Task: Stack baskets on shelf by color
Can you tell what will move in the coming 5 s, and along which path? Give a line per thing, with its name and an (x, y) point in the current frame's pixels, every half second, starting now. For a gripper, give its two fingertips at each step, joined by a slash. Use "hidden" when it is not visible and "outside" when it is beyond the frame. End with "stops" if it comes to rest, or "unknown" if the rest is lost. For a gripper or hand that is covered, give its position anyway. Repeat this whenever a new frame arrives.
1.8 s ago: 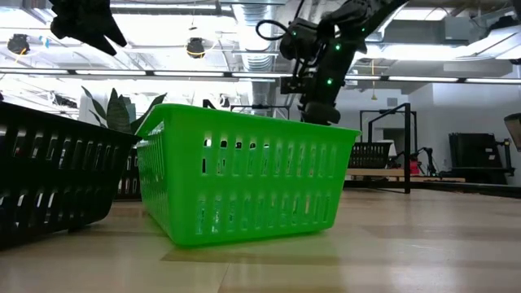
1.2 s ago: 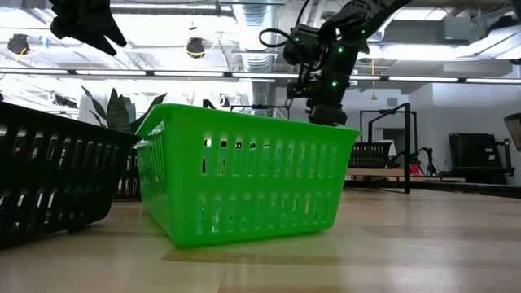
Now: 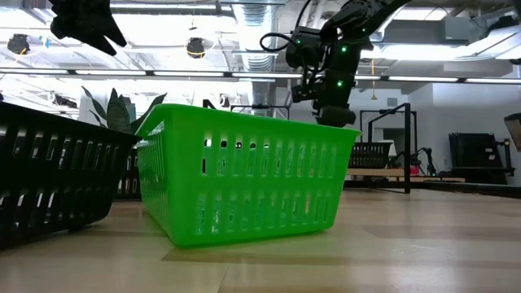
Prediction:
robot's left gripper: (116, 55)/(125, 47) (116, 55)/(125, 47) (116, 55)/(125, 47) (119, 53)/(127, 46) (125, 48)/(133, 39) stops
robot's right gripper: (318, 149)/(317, 148) (318, 105)/(319, 104) (421, 67)/(421, 75) outside outside outside outside outside outside outside outside

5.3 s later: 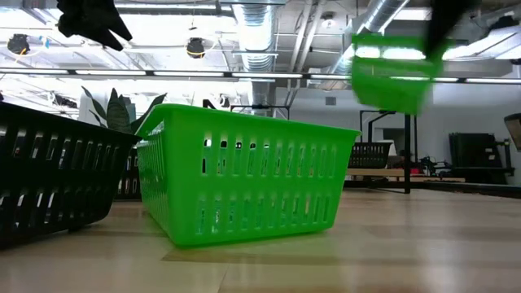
green plastic basket: (396, 72) (336, 92) (301, 107) (304, 115) (308, 123) (306, 123) (306, 128) stops
robot's right gripper: (420, 57)/(420, 57) (324, 73)/(324, 73) (317, 110)/(317, 110) (321, 119)/(321, 118) (322, 120)/(322, 120) (320, 120)/(320, 120) (321, 121)/(321, 120) (318, 120)/(318, 119) (318, 120)/(318, 120) (318, 120)/(318, 119) (314, 119)/(315, 119)

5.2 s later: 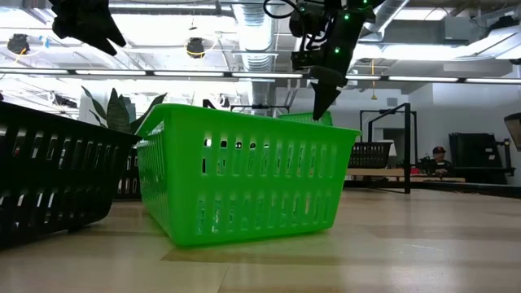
robot's right gripper: (314, 119)/(315, 119) (314, 121)/(315, 121) (313, 138)/(313, 136) (311, 124)/(313, 122) (305, 124)/(306, 122) (303, 142)/(304, 139) (306, 143)/(306, 142) (311, 144)/(310, 143) (309, 143)/(309, 140) (326, 124)/(326, 120) (363, 139)/(363, 136)

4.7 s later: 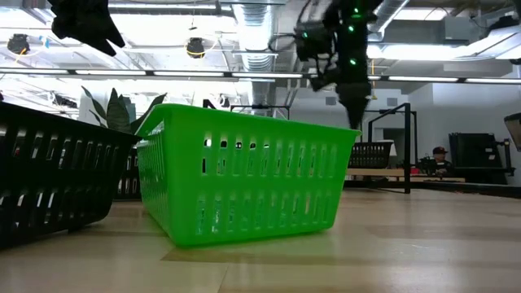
green plastic basket: (247, 173) (247, 173) (247, 173) (247, 173) (247, 173) (247, 173) (247, 173) (247, 173) (247, 173) (256, 151) (316, 168)
robot's right gripper: (357, 132)/(356, 128) (365, 143)/(364, 139) (360, 154)/(360, 150) (360, 152)/(360, 151) (364, 151)/(363, 150) (357, 141)/(355, 136) (321, 48)/(321, 59) (319, 74)/(303, 85) (312, 48)/(275, 74) (354, 190)/(309, 183) (359, 184)/(357, 184)

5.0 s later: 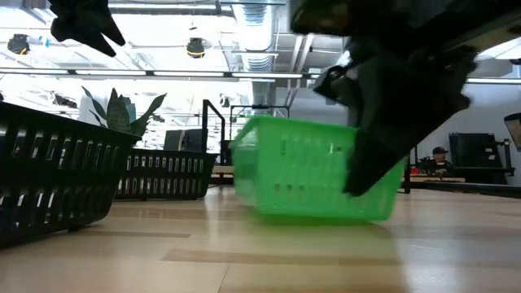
green plastic basket: (316, 168) (328, 53) (300, 63) (302, 102) (309, 119) (308, 118) (307, 122) (306, 136) (306, 148) stops
robot's left gripper: (116, 56)/(123, 46) (116, 56)/(123, 47) (116, 56)/(123, 47) (113, 57)/(121, 49) (113, 57)/(122, 49) (113, 57)/(122, 49) (113, 57)/(122, 49) (113, 57)/(122, 49) (113, 57)/(122, 49) (109, 60)/(118, 53) (110, 67)/(119, 61)
robot's right gripper: (359, 184)/(357, 184) (336, 33)/(336, 33) (300, 77)/(300, 77) (306, 107)/(306, 106) (311, 121)/(311, 121) (309, 120)/(309, 120) (309, 120)/(309, 120) (308, 120)/(309, 120) (304, 106)/(306, 105) (387, 109)/(386, 111) outside/(519, 78)

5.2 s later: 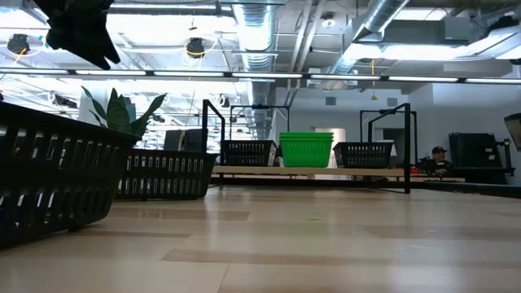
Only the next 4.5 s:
black plastic basket: (515, 132) (515, 132) (515, 132) (511, 150) (486, 163) (394, 110) (345, 85) (361, 102) (362, 115) (363, 115)
robot's right gripper: outside outside outside outside (508, 149)/(507, 149) (367, 66)/(367, 66) (347, 57)/(347, 57) (352, 81)/(352, 81) (352, 93)/(352, 93) (353, 94)/(353, 94)

